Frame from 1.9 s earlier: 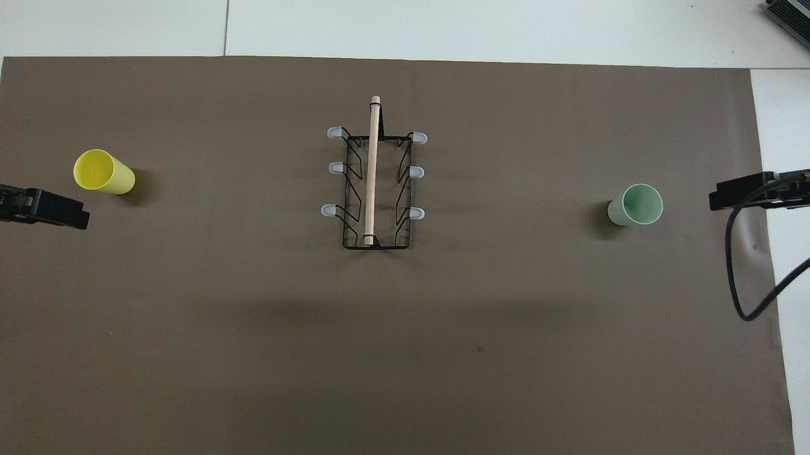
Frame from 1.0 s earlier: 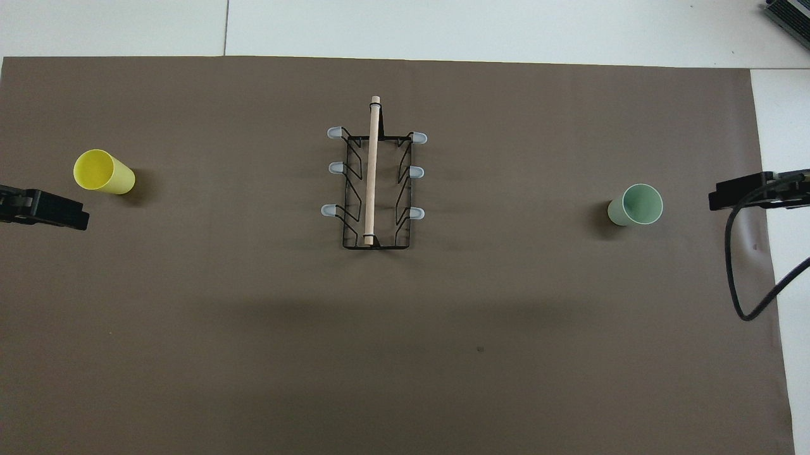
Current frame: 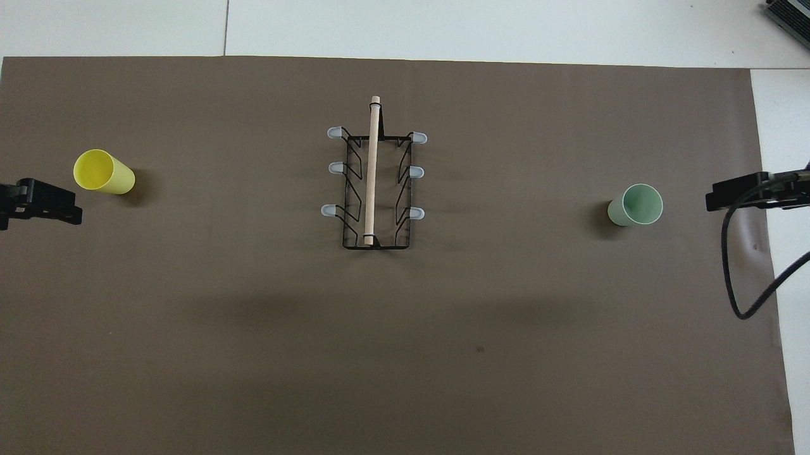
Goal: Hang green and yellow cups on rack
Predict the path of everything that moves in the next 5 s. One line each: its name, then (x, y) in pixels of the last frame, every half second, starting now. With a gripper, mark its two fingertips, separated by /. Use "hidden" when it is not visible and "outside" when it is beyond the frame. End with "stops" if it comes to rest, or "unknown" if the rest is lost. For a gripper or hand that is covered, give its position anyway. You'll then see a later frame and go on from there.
robot's left gripper: (73, 216)/(4, 221) (31, 192)/outside (10, 156)/outside (10, 151)/(3, 206) (18, 159)/(25, 207) (63, 178)/(78, 216) (88, 172)/(111, 206) (92, 162)/(117, 193) (101, 158)/(127, 189) (100, 153)/(127, 186) (106, 152)/(131, 184)
robot's right gripper: (785, 201)/(714, 202) (781, 206)/(711, 207) (754, 198)/(687, 200) (712, 188)/(651, 196) (679, 180)/(625, 200) (683, 177)/(648, 219) (679, 167)/(678, 218) (643, 172)/(652, 219) (634, 174)/(647, 219) (623, 181)/(636, 225) (621, 180)/(634, 224)

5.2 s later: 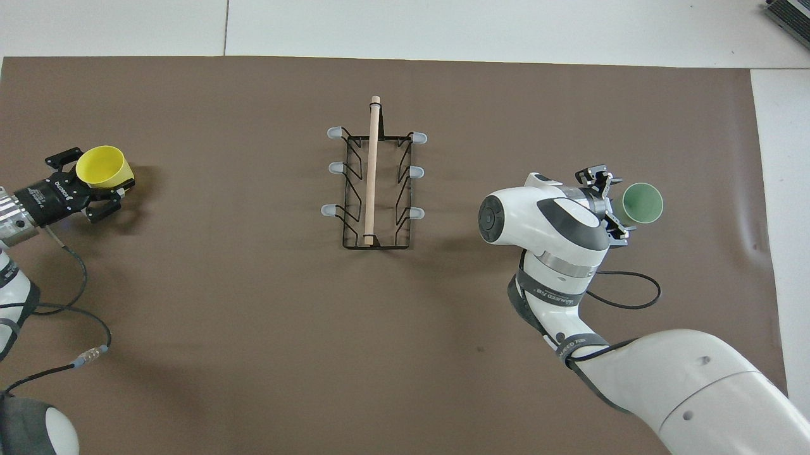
yellow cup: (105, 168) (97, 162) (77, 144) (53, 136) (56, 140) (87, 152) (144, 166) (220, 166) (247, 147) (259, 151) (284, 176)
green cup: (637, 205) (637, 205) (640, 208) (641, 206) (646, 205) (648, 206) (650, 206) (658, 203) hidden (596, 196) (572, 172)
robot's left gripper: (112, 154)/(131, 179) (98, 143)/(119, 169) (84, 125)/(106, 155) (62, 115)/(84, 150) (70, 114)/(85, 156) (101, 123)/(103, 167) (160, 134)/(144, 174) (236, 141)/(208, 170) (264, 119)/(238, 144) (272, 124)/(249, 145) (301, 155)/(278, 170)
robot's right gripper: (619, 181)/(631, 224) (624, 187)/(632, 230) (626, 193)/(636, 235) (629, 188)/(641, 229) (631, 187)/(645, 227) (635, 192)/(645, 219) (638, 189)/(647, 216) (650, 186)/(650, 215) (617, 188)/(608, 218) (581, 180)/(566, 208) (558, 153)/(540, 182)

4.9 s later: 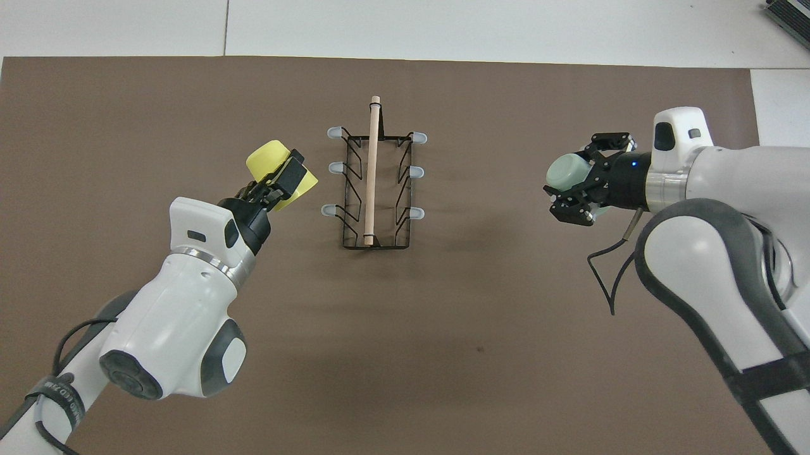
yellow cup: (282, 174) (291, 182) (303, 190) (319, 207) (329, 219) (333, 220) (341, 216) stops
green cup: (573, 176) (566, 158) (524, 156) (474, 172) (442, 188) (432, 194) (426, 195) (413, 201) (411, 203) (408, 219) (408, 219)
robot's left gripper: (296, 150)/(273, 166) (310, 162)/(286, 176) (325, 171)/(300, 183) (338, 185)/(312, 195) (347, 196)/(320, 205) (354, 201)/(318, 212) (352, 191)/(310, 206) (310, 180)/(261, 190) (225, 167)/(170, 170) (149, 178)/(85, 170) (98, 193)/(31, 182)
robot's right gripper: (562, 160)/(544, 189) (546, 130)/(524, 158) (486, 137)/(461, 163) (461, 149)/(435, 173) (433, 161)/(407, 184) (428, 165)/(403, 188) (419, 165)/(395, 188) (408, 172)/(386, 195) (407, 175)/(385, 197) stops

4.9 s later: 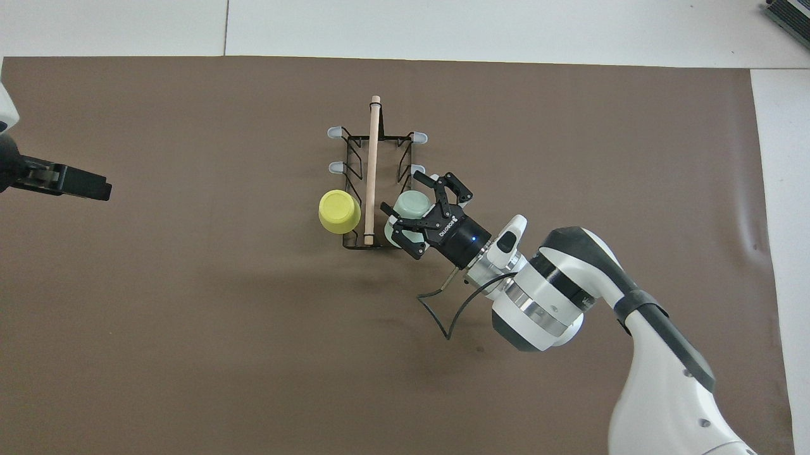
robot's left gripper: (103, 190)/(37, 179) (97, 204)/(31, 194) (84, 216)/(15, 205) stops
robot's right gripper: (412, 172)/(383, 203) (414, 170)/(384, 201) (416, 174)/(384, 201) (439, 178)/(402, 202) (477, 174)/(433, 198) (507, 140)/(459, 177) (542, 112)/(495, 156) (553, 106)/(506, 151) (549, 105)/(501, 150) (524, 97)/(472, 140) (501, 82)/(451, 129)

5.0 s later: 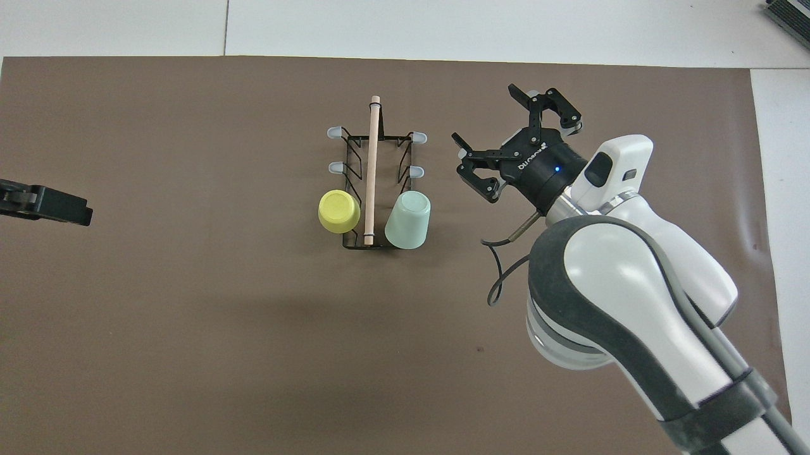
robot's right gripper: (503, 83)/(452, 130) (494, 74)/(450, 127) (492, 105)/(455, 152) (559, 155)/(519, 185) (658, 212)/(610, 226) (744, 231)/(684, 242) (797, 250)/(728, 257) outside/(752, 244) (800, 234)/(733, 233) (790, 230)/(724, 229) (786, 229)/(720, 228)

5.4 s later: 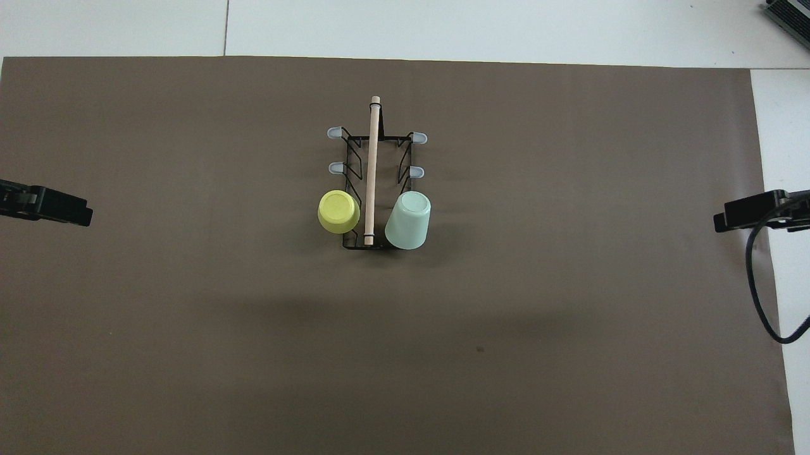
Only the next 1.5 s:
robot's right gripper: (790, 224)/(722, 224) (764, 207)/(699, 208) stops

